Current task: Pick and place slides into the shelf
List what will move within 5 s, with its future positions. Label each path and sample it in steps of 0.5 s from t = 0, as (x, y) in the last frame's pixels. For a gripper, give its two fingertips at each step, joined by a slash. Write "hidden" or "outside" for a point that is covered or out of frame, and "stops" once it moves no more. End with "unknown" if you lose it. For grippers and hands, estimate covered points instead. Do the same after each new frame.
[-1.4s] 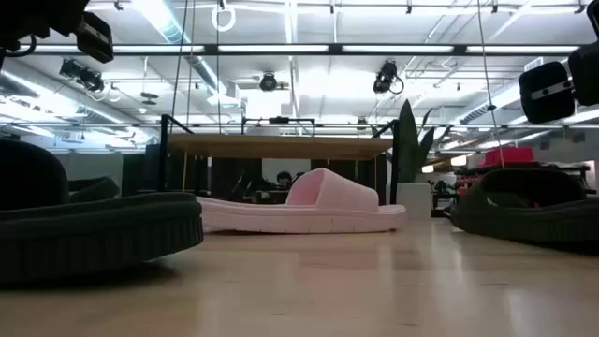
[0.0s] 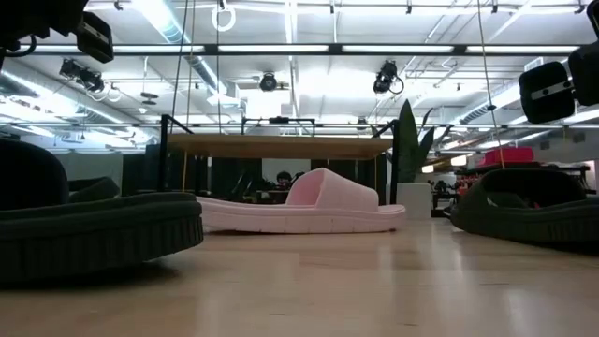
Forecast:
robot's left gripper: outside outside outside outside outside outside (203, 33)/(193, 24) (206, 40)/(197, 31) (208, 42)/(199, 33) (211, 48)/(203, 40) (221, 59)/(217, 53)
robot's right gripper: outside/(596, 57) outside/(596, 57) outside/(596, 57) outside/(596, 58) outside/(596, 58) outside/(596, 57) outside/(596, 58) outside outside outside (383, 26)/(385, 31)

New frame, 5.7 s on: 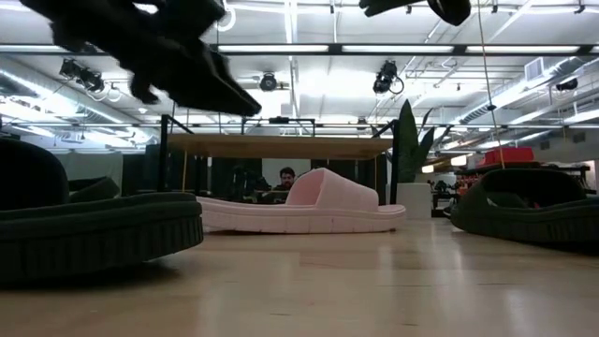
pink slide sandal: (301, 206) (309, 205) (325, 205) (331, 205) (329, 202) (323, 192) (263, 96) (218, 45) (209, 71) (209, 109) (210, 123)
robot's left gripper: (266, 110)/(262, 114) (323, 158)/(321, 173) (354, 159)/(355, 172) (348, 167)/(350, 174) (333, 186)/(335, 192) (334, 187)/(335, 187) (284, 58)/(285, 59) (213, 31)/(213, 31) (212, 92)/(212, 92) (209, 106)/(210, 107) (211, 124)/(212, 125)

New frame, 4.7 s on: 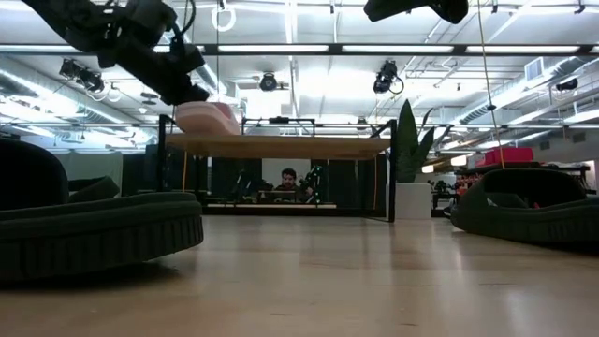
robot's left gripper: (208, 114)/(208, 115) (211, 122)/(213, 124) (207, 119)/(211, 123) (208, 110)/(214, 114) (204, 102)/(214, 105) (207, 113)/(216, 115) (209, 116)/(211, 116) (224, 106)/(225, 106) (209, 116)/(210, 116) (200, 120)/(208, 123) (214, 107)/(222, 109)

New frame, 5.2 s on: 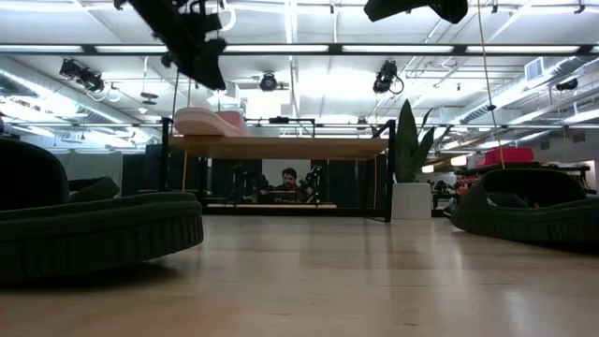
robot's left gripper: (217, 86)/(225, 86) (243, 74)/(243, 73) (267, 123)/(268, 123) (255, 137)/(255, 137) (258, 117)/(258, 117) (258, 96)/(258, 96) (261, 127)/(262, 127) (247, 134)/(248, 134) (262, 64)/(262, 64) outside outside
robot's right gripper: (366, 12)/(370, 18) (366, 12)/(370, 18) (366, 12)/(370, 18) (366, 12)/(370, 18) (366, 12)/(370, 18) (365, 10)/(369, 17) (365, 9)/(369, 16) (366, 9)/(370, 16) (369, 4)/(373, 12) outside outside

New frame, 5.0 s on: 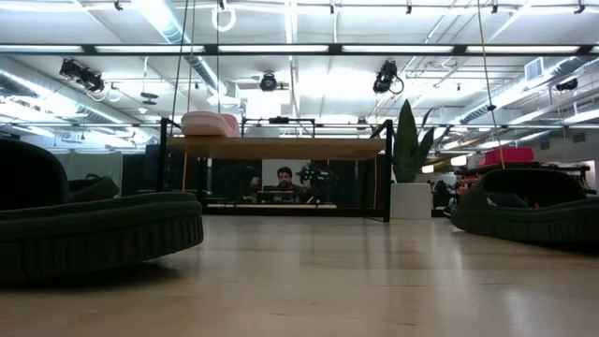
pink slide sandal: hidden hidden hidden hidden hidden hidden hidden (458, 28) (338, 47) (274, 86) (267, 115)
robot's right gripper: outside outside outside outside outside outside outside outside (294, 23)/(295, 23) (269, 91)/(270, 91) (259, 107)/(260, 107)

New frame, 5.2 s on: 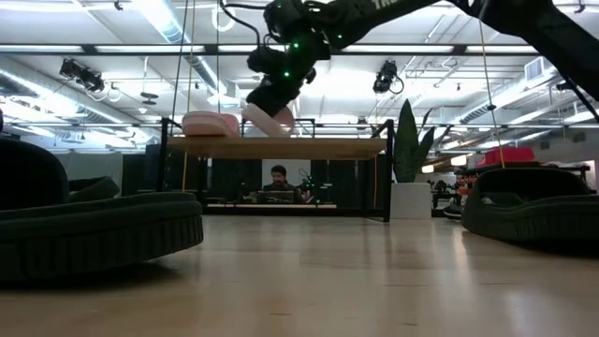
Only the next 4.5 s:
pink slide sandal: (269, 121) (271, 122) (274, 122) (276, 114) (267, 96) (270, 110) (277, 116) (278, 115) (275, 104) (269, 102)
robot's left gripper: outside outside outside outside outside outside outside outside (262, 26)/(262, 26) (279, 57)/(279, 56)
robot's right gripper: (269, 110)/(270, 109) (266, 122)/(269, 120) (258, 125)/(264, 124) (264, 119)/(271, 119) (266, 106)/(273, 107) (265, 107)/(271, 106) (264, 121)/(269, 122) (267, 123)/(272, 124) (261, 113)/(267, 116) (259, 112)/(265, 114)

